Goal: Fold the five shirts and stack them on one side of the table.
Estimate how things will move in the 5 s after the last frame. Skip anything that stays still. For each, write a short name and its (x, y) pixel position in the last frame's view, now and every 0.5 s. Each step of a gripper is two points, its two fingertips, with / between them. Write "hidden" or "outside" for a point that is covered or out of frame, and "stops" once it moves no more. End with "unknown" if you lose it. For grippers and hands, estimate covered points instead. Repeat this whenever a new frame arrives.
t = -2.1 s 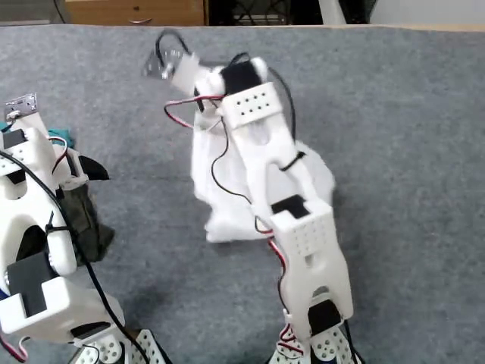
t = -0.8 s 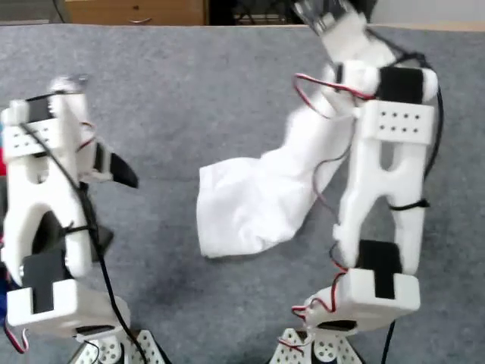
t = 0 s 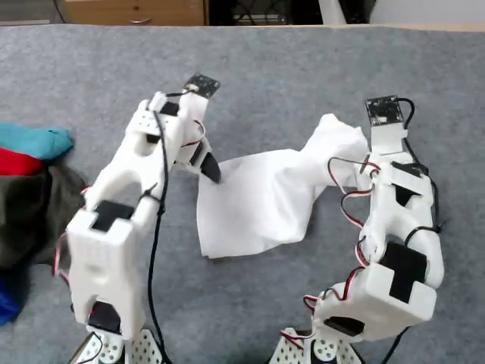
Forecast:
white T-shirt: (274, 190) (273, 188) (270, 184) (269, 184) (269, 184) (269, 184) (269, 184) (269, 183) (269, 182) (268, 180) (266, 178)
left gripper: (180, 168)/(220, 183) (197, 175)/(211, 180) (195, 166)/(202, 170) (186, 164)/(210, 178) (186, 159)/(195, 164) (187, 162)/(199, 170) (189, 170)/(198, 176) (193, 168)/(203, 175) (195, 162)/(209, 171) (198, 152)/(203, 157) (188, 146)/(193, 149)

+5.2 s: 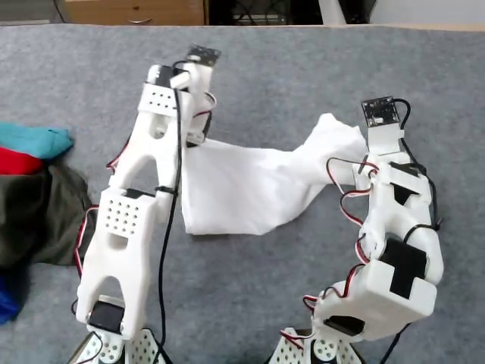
white T-shirt: (265, 177) (218, 167) (165, 183) (150, 201) (144, 203) (147, 196) (161, 178) (160, 180) (150, 187) (146, 184) (140, 163)
left gripper: (184, 143)/(189, 146) (128, 123)/(135, 126) (69, 159)/(77, 160) (61, 218)/(69, 217) (63, 240)/(70, 239) (64, 254)/(71, 252) (64, 254)/(71, 252) (64, 254)/(71, 252) (64, 254)/(71, 252) (65, 255)/(72, 253) (57, 244)/(64, 242)
right gripper: (378, 187)/(385, 187) (363, 172)/(389, 167) (319, 168)/(347, 156) (261, 186)/(283, 169) (234, 179)/(246, 169) (232, 157)/(239, 152) (268, 114)/(275, 111) (271, 143)/(294, 131) (220, 183)/(239, 166) (221, 143)/(228, 138) (219, 81)/(226, 77)

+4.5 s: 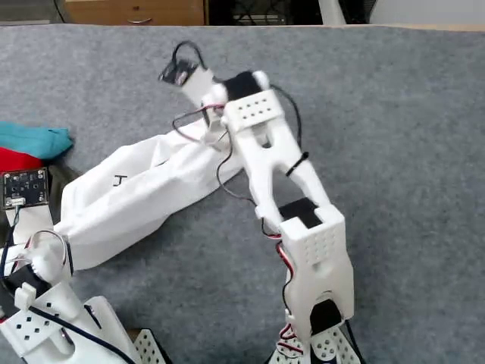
white T-shirt: (146, 184) (140, 163) (164, 172) (196, 188) (215, 200) (215, 206) (205, 200) (206, 203) (217, 226) (223, 236) (224, 237)
left gripper: (65, 255)/(72, 253) (57, 244)/(64, 242) (59, 222)/(66, 220) (64, 197)/(71, 196) (75, 177)/(82, 177) (95, 163)/(102, 164) (75, 163)/(82, 162) (75, 171)/(82, 170) (69, 188)/(76, 190) (66, 197)/(73, 199) (67, 197)/(73, 200)
right gripper: (221, 143)/(228, 138) (219, 81)/(226, 77) (249, 68)/(256, 63) (286, 66)/(293, 62) (306, 80)/(314, 76) (300, 118)/(309, 114) (297, 144)/(322, 129) (292, 179)/(309, 168) (322, 225)/(335, 216) (355, 231)/(373, 219) (305, 202)/(330, 188)

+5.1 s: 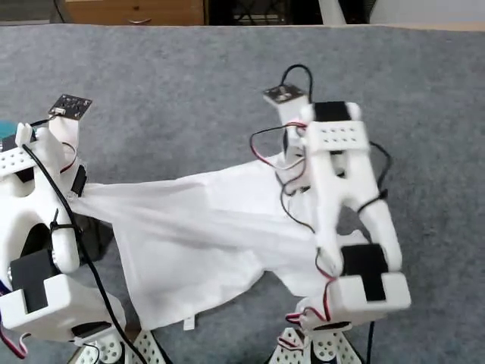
white T-shirt: (224, 237) (224, 237) (224, 237) (224, 237) (224, 237) (224, 237) (218, 227) (213, 217) (208, 208) (219, 214) (223, 217)
left gripper: (67, 197)/(74, 199) (67, 197)/(74, 199) (67, 197)/(74, 199) (67, 197)/(74, 199) (67, 197)/(74, 199) (67, 197)/(74, 199) (75, 173)/(82, 175) (83, 149)/(91, 151) (92, 124)/(99, 127) (89, 167)/(96, 170) (95, 193)/(102, 195)
right gripper: (291, 195)/(317, 181) (285, 200)/(309, 188) (278, 204)/(301, 194) (272, 209)/(293, 201) (275, 212)/(292, 205) (277, 215)/(292, 209) (306, 177)/(322, 172) (335, 138)/(353, 134) (364, 99)/(383, 97) (315, 165)/(335, 156) (305, 209)/(319, 204)

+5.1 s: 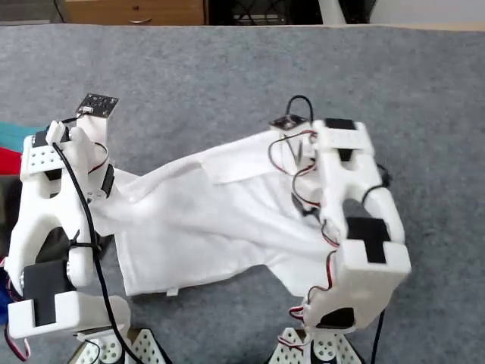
white T-shirt: (224, 218) (223, 217) (225, 219) (235, 225) (242, 232) (248, 239) (252, 246) (254, 252) (254, 251) (251, 246) (249, 242)
left gripper: (97, 197)/(104, 199) (86, 171)/(92, 173) (88, 190)/(95, 192) (90, 200)/(97, 202) (92, 211)/(99, 214) (93, 223)/(100, 227) (94, 232)/(101, 235) (95, 237)/(102, 241) (96, 229)/(103, 232) (98, 211)/(104, 213) (99, 194)/(106, 194)
right gripper: (305, 215)/(318, 212) (330, 199)/(351, 188) (303, 227)/(321, 214) (317, 233)/(325, 226) (327, 235)/(334, 230) (334, 239)/(340, 234) (341, 242)/(347, 237) (350, 246)/(355, 240) (342, 232)/(351, 225) (324, 207)/(339, 198) (305, 182)/(326, 171)

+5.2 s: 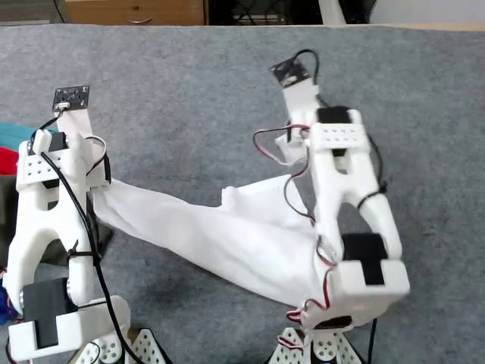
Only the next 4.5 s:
white T-shirt: (248, 240) (247, 240) (247, 240) (247, 240) (247, 240) (248, 239) (253, 234) (262, 226) (269, 220) (269, 219)
left gripper: (99, 187)/(106, 187) (96, 190)/(103, 190) (95, 190)/(102, 190) (95, 190)/(102, 190) (95, 190)/(102, 190) (95, 190)/(102, 190) (94, 186)/(114, 183) (92, 180)/(134, 171) (91, 165)/(144, 154) (107, 146)/(144, 146)
right gripper: (298, 172)/(321, 160) (295, 185)/(314, 174) (297, 187)/(314, 178) (297, 187)/(314, 179) (296, 186)/(310, 180) (292, 184)/(302, 180) (308, 180)/(316, 178) (339, 175)/(346, 174) (362, 171)/(369, 171) (361, 170)/(368, 170)

